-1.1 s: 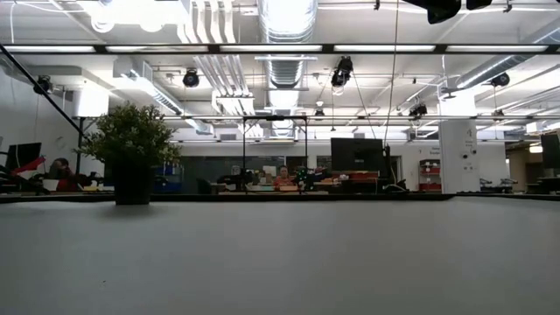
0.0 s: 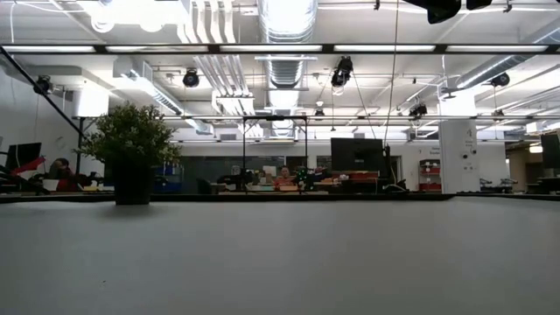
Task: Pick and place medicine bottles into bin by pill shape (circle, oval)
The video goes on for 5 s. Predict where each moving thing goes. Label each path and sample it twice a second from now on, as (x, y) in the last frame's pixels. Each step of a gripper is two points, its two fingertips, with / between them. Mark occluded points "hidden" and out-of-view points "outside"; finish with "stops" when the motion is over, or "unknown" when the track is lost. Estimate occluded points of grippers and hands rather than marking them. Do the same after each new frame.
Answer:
robot's left gripper: outside outside outside outside outside outside outside (24, 89)/(24, 89) outside (166, 42)/(166, 42) (137, 64)/(137, 64)
robot's right gripper: outside outside outside (397, 15)/(390, 25) (380, 23)/(376, 30) (379, 31)/(374, 37) (379, 31)/(374, 37) (379, 30)/(374, 36) (374, 15)/(370, 19) (414, 41)/(411, 43) (438, 52)/(436, 53)

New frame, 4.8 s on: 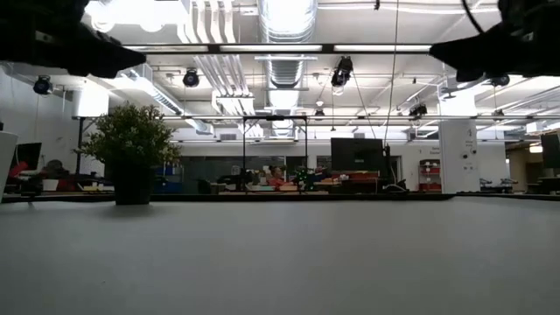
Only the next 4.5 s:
robot's left gripper: (142, 60)/(142, 60) (138, 70)/(138, 70) stops
robot's right gripper: (431, 52)/(429, 54) (442, 45)/(440, 46) (439, 65)/(437, 67) stops

